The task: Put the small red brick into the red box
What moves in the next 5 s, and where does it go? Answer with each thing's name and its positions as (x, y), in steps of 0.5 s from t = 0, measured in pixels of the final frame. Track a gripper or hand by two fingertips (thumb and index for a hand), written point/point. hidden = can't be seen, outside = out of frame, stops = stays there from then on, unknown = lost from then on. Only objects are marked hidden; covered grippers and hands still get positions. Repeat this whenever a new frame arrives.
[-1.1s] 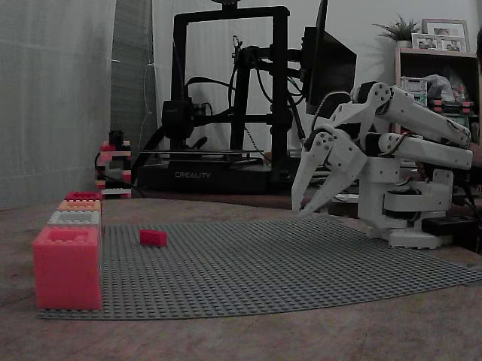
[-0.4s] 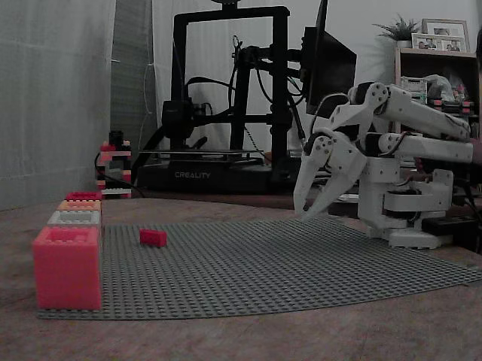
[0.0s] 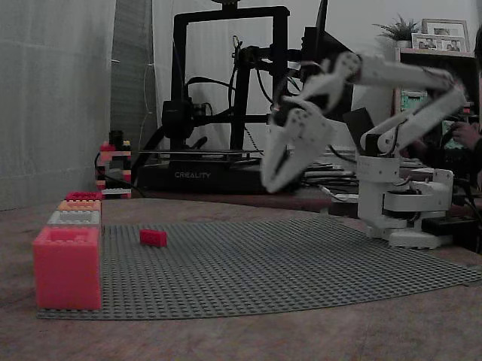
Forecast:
small red brick: (153, 238) (153, 238) (153, 238) (153, 238) (149, 231) (137, 206) (114, 188) (93, 174) hidden hidden hidden
human hand: (453, 125)/(454, 135) (437, 115)/(434, 124) (430, 115)/(427, 123) (428, 115)/(426, 124) (428, 116)/(425, 124) (430, 115)/(428, 123) (427, 115)/(424, 123) (426, 115)/(422, 122) (435, 113)/(432, 121) (444, 111)/(441, 119) (458, 129)/(456, 137)
gripper: (265, 188)/(264, 188) (180, 191)/(176, 190) (161, 221)/(147, 221) (158, 232)/(143, 232) (158, 242)/(146, 242) (146, 232)/(142, 231) (103, 158)/(100, 154) (89, 183)/(85, 179) (86, 187)/(80, 179) (116, 140)/(116, 140) (246, 203)/(246, 203)

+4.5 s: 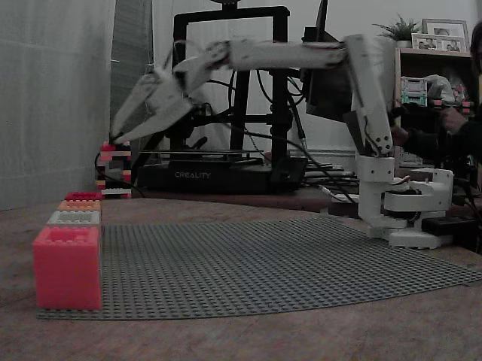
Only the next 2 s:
human hand: (444, 111)/(441, 119) (458, 129)/(456, 137) (466, 140)/(465, 148) outside outside
gripper: (116, 140)/(116, 140) (246, 203)/(246, 203) (287, 214)/(287, 214) (295, 213)/(295, 213) (295, 213)/(295, 213)

